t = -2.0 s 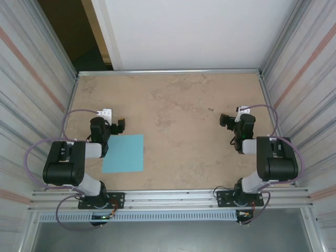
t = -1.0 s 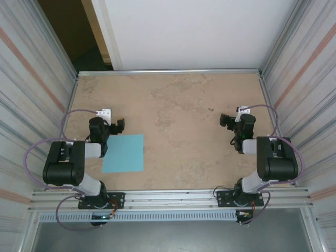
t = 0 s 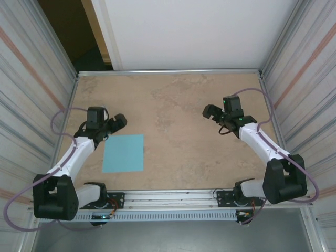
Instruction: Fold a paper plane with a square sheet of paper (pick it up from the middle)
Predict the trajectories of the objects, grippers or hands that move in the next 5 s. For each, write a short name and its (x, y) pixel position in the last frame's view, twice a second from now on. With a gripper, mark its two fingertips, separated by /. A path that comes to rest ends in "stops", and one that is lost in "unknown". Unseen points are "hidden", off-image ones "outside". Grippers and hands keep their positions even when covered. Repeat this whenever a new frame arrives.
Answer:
light blue paper sheet: (123, 153) (123, 153) (135, 147) (149, 140) (158, 135) (158, 135) (158, 135) (158, 134) (157, 133) stops
robot's left gripper: (110, 127)/(124, 120) (118, 153)/(131, 145) (133, 151)/(143, 143) (157, 134)/(164, 127) (144, 131)/(152, 126) (145, 136)/(152, 132) (146, 139)/(153, 132) (146, 137)/(155, 130) (148, 136)/(158, 129) stops
robot's right gripper: (207, 112)/(223, 119) (189, 120)/(203, 128) (187, 119)/(201, 128) (189, 121)/(201, 128) (173, 125)/(181, 129) (169, 129)/(174, 133) (170, 132)/(175, 135) (170, 133)/(175, 136) (168, 132)/(173, 135) (163, 131)/(168, 134) (159, 132)/(163, 134)

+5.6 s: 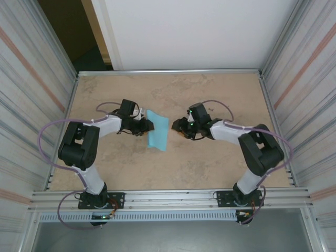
light blue paper sheet: (157, 130) (173, 116) (175, 116) (175, 117) (179, 122) (183, 128) (174, 132) stops
robot's left gripper: (152, 131)/(155, 129) (168, 116)/(169, 115) (169, 117)/(170, 115) (167, 119)/(169, 117) (149, 123)/(156, 115) (147, 126)/(154, 117) (154, 135)/(162, 128) (163, 135)/(171, 132) stops
robot's right gripper: (172, 128)/(178, 132) (180, 115)/(187, 122) (178, 114)/(182, 119) (181, 117)/(181, 117) (190, 114)/(190, 114) (177, 116)/(177, 117) (173, 127)/(173, 127) (176, 129)/(176, 129) (177, 129)/(177, 129) (177, 129)/(180, 131) (189, 129)/(193, 132)

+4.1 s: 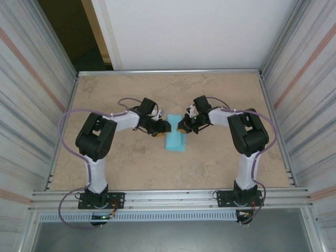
robot's right gripper: (177, 129)/(177, 130) (179, 128)/(183, 131) (191, 131)/(195, 134) (194, 131)/(198, 135) (194, 131)/(198, 134) (191, 133)/(195, 136) (191, 133)/(195, 136) (191, 131)/(194, 134) (188, 131)/(191, 134) (181, 134)/(183, 135) (181, 137)/(182, 137)

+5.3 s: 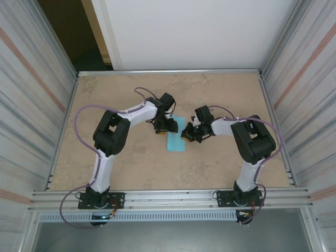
robot's left gripper: (165, 135)/(174, 135) (164, 121)/(172, 120) (175, 135)/(178, 134) (176, 138)/(178, 138) (176, 139)/(178, 138) (167, 138)/(168, 137) (172, 135)/(173, 134) (170, 135)/(171, 135) (167, 131)/(169, 130) (170, 130)/(171, 129) (165, 125)/(166, 125)

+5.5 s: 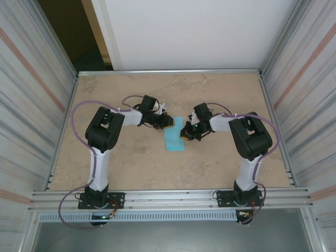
robot's left gripper: (173, 125)/(174, 124) (161, 117)/(162, 116) (174, 123)/(176, 122) (169, 122)/(171, 121) (163, 115)/(164, 114) (170, 119)/(171, 119) (167, 119)/(168, 118) (160, 115)/(162, 114) (169, 137)/(171, 136) (162, 142)/(164, 141) (171, 143)/(172, 143)

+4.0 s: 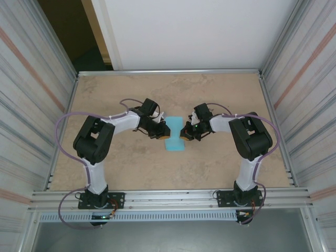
robot's left gripper: (169, 137)/(171, 137) (162, 142)/(164, 141) (171, 143)/(172, 143) (159, 145)/(161, 144) (169, 148)/(170, 147) (157, 149)/(159, 149) (166, 134)/(168, 133) (167, 135)/(170, 134) stops
robot's right gripper: (181, 139)/(181, 139) (181, 139)/(181, 139) (181, 139)/(181, 139) (181, 139)/(181, 139) (181, 139)/(181, 139) (181, 139)/(181, 139) (176, 132)/(181, 134) (186, 143)/(194, 147) (183, 143)/(189, 147) (182, 146)/(186, 149) (181, 147)/(184, 149)

